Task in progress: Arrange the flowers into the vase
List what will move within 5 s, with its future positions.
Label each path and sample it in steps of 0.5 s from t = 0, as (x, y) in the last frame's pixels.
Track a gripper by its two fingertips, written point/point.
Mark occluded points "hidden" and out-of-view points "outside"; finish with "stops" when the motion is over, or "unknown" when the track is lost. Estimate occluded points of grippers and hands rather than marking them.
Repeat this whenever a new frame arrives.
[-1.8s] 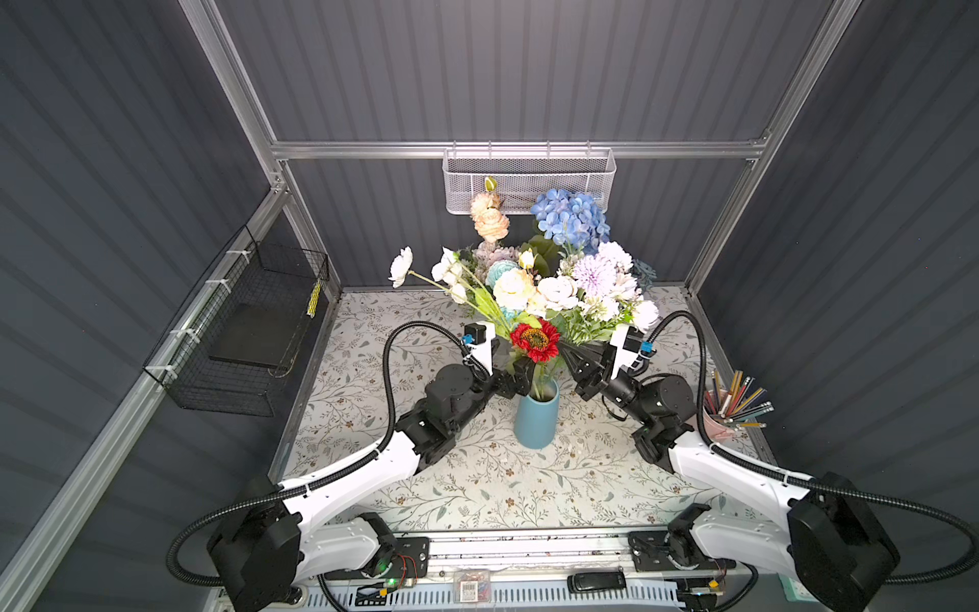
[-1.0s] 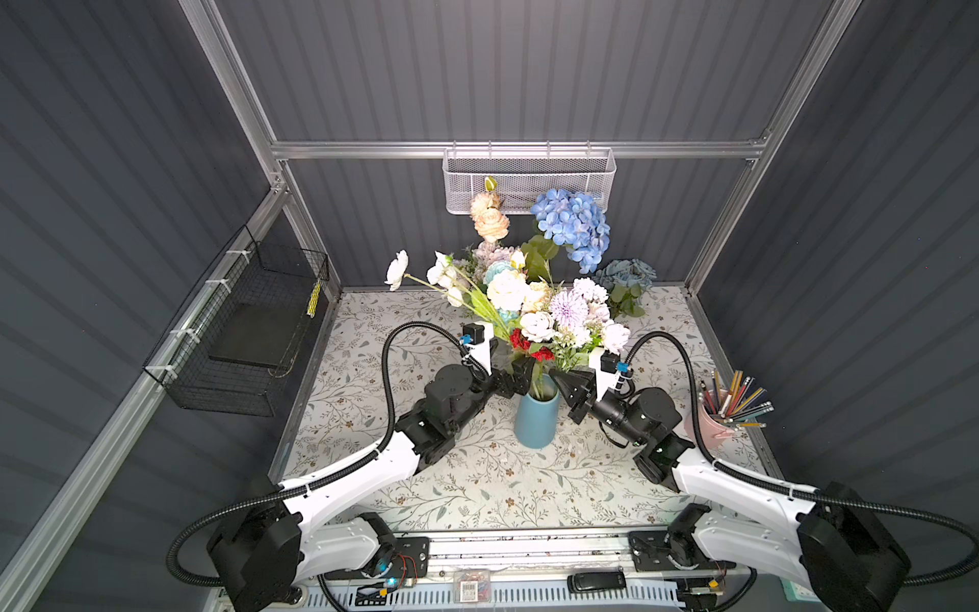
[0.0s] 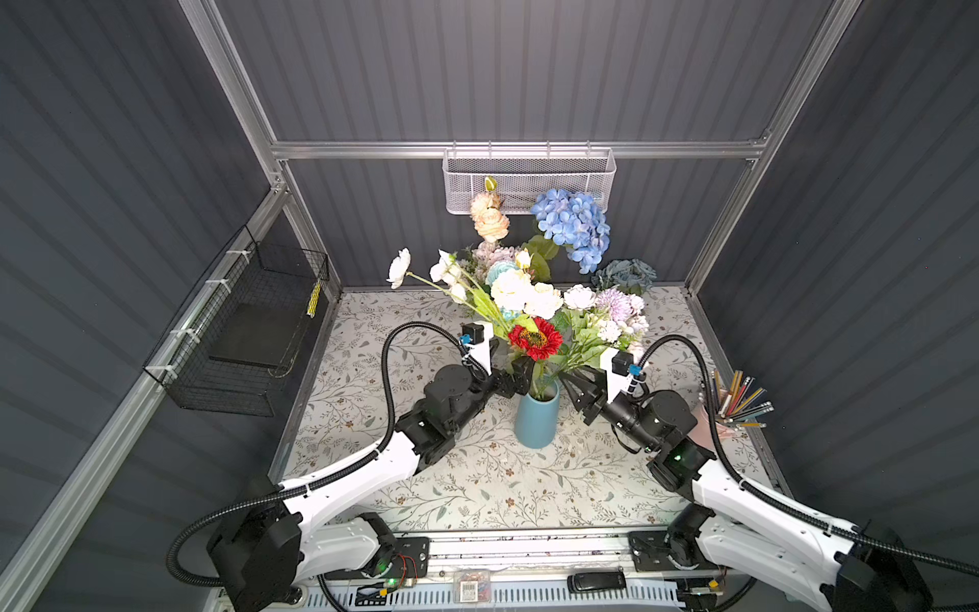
lilac and white flower bunch: (597, 330) (591, 333) (590, 337) (588, 341) (587, 344) stops
robot's right gripper: (559, 373)/(569, 364) (556, 369)/(557, 368) (548, 385)/(549, 384) (551, 398)/(563, 385) (557, 385)/(574, 371) (556, 364)/(559, 361) (553, 373)/(564, 365) (568, 395)/(582, 385) (578, 398)/(597, 392) (611, 382)/(632, 386) (610, 335)/(630, 342)

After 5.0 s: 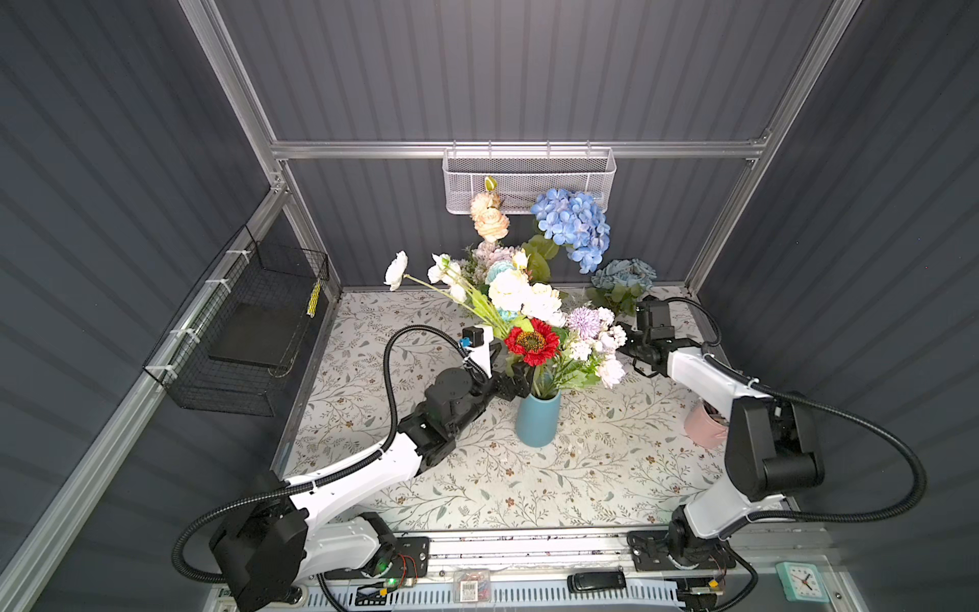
dusty blue rose bouquet: (620, 294) (620, 294) (620, 294) (635, 294) (667, 287) (711, 249) (635, 260) (581, 284) (571, 312) (552, 330) (547, 352)
robot's right gripper: (610, 335)/(630, 342) (605, 321)/(620, 328) (599, 324)/(611, 330) (613, 333)/(614, 334) (638, 338)/(640, 339) (678, 301)/(679, 301) (607, 300)/(608, 299) (539, 345)/(540, 344) (539, 350)/(540, 349) (539, 371)/(540, 370) (538, 380)/(544, 373)

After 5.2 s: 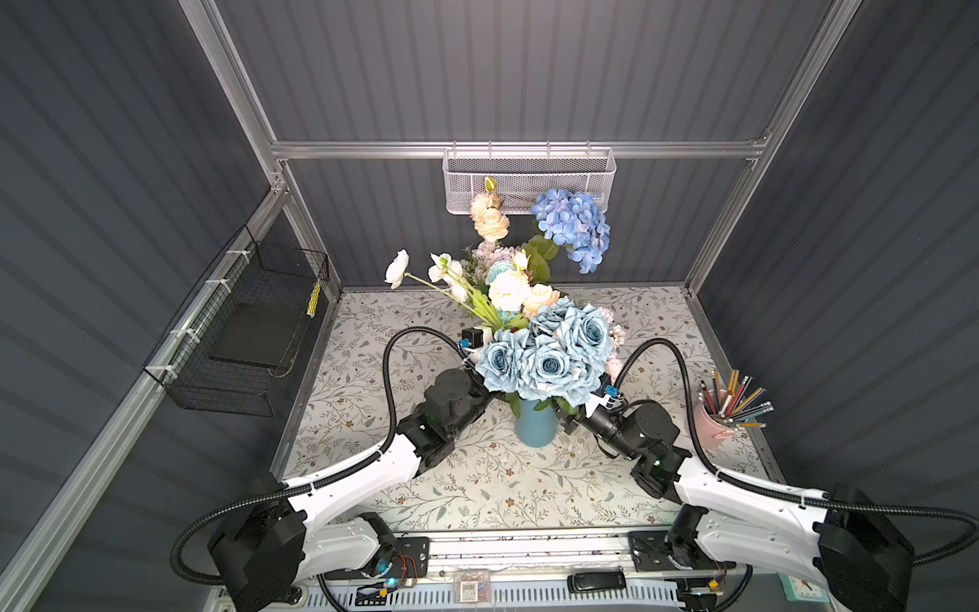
dusty blue rose bouquet: (545, 360) (552, 355) (559, 359) (551, 364) (549, 370) (552, 377) (552, 379) (552, 379) (549, 367) (559, 373) (561, 376)
white poppy stem: (451, 292) (453, 292) (456, 290) (459, 289) (457, 289) (455, 290) (453, 292) (453, 292) (441, 301) (443, 309) (443, 314)
robot's left gripper: (500, 347)/(535, 356) (500, 347)/(535, 356) (500, 346)/(535, 356) (500, 346)/(535, 355) (499, 346)/(535, 355) (497, 349)/(533, 360) (474, 368)/(512, 377) (477, 382)/(514, 385) (489, 375)/(524, 379) stops
robot's right gripper: (539, 382)/(547, 371) (548, 374)/(549, 373) (556, 383)/(556, 382) (545, 388)/(545, 387) (545, 397)/(553, 387) (555, 415)/(571, 398) (556, 428)/(576, 411) (540, 418)/(563, 398) (530, 411)/(554, 389) (528, 408)/(553, 384) (525, 398)/(548, 377)

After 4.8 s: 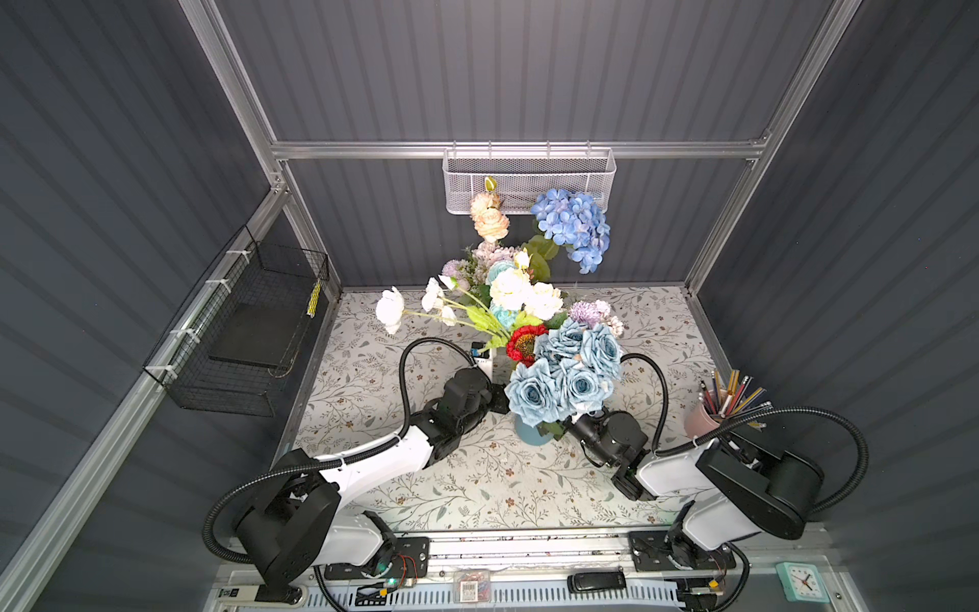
lilac and white flower bunch: (584, 340) (584, 340) (622, 332) (611, 313) (607, 310) (591, 313) (558, 315) (538, 318) stops
dusty blue rose bouquet: (561, 375) (560, 377) (586, 362) (586, 342) (590, 338) (576, 339) (542, 343) (520, 350) stops
teal vase: (535, 415) (540, 413) (573, 398) (581, 387) (578, 386) (560, 387) (532, 389) (514, 393) stops
red flower: (528, 347) (526, 350) (562, 333) (568, 319) (572, 314) (557, 317) (516, 321) (491, 328) stops
white poppy stem: (444, 314) (442, 315) (484, 300) (493, 318) (497, 318) (480, 320) (435, 330) (405, 343) (392, 337) stops
cream rose stem: (525, 297) (522, 298) (556, 286) (542, 283) (543, 281) (531, 282) (495, 284) (473, 286) stops
robot's left gripper: (494, 374)/(529, 380) (492, 373)/(527, 379) (478, 366)/(515, 369) (477, 368)/(514, 371) (476, 368)/(513, 372) (476, 369)/(513, 372) (441, 366)/(479, 365) (425, 372)/(465, 368) (425, 372)/(465, 369) (427, 372)/(466, 369) (414, 372)/(453, 366)
robot's right gripper: (526, 401)/(551, 377) (526, 399)/(550, 377) (561, 383)/(589, 366) (563, 366)/(592, 351) (559, 364)/(587, 349) (545, 367)/(572, 352) (512, 373)/(537, 354) (488, 382)/(512, 360) (493, 379)/(520, 356) (506, 397)/(534, 372) (540, 398)/(572, 382)

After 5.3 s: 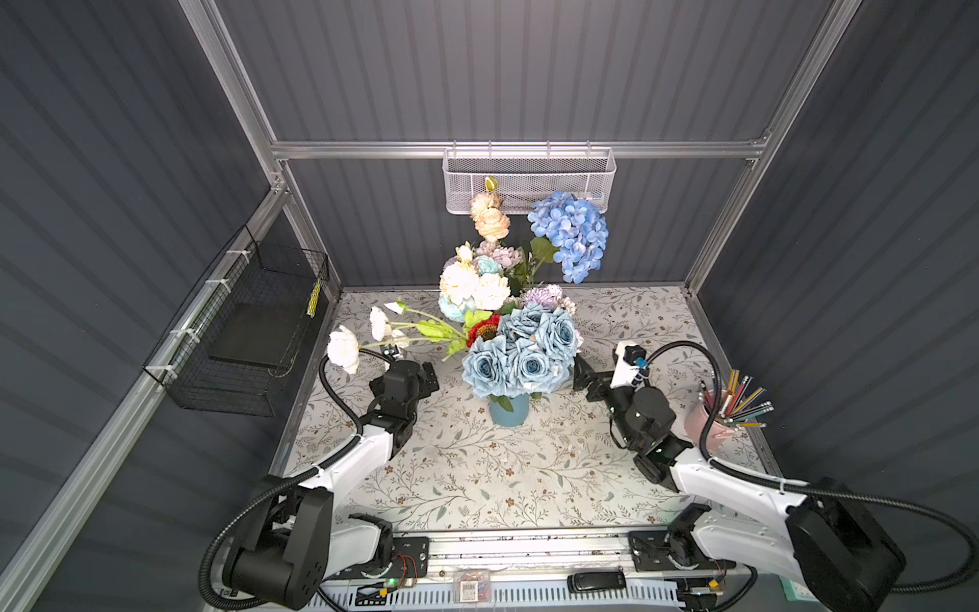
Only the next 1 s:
robot's left gripper: (389, 376)/(427, 365) (360, 376)/(398, 362) (363, 385)/(400, 376)
robot's right gripper: (574, 355)/(610, 352) (630, 342)/(669, 348) (639, 360)/(676, 365)

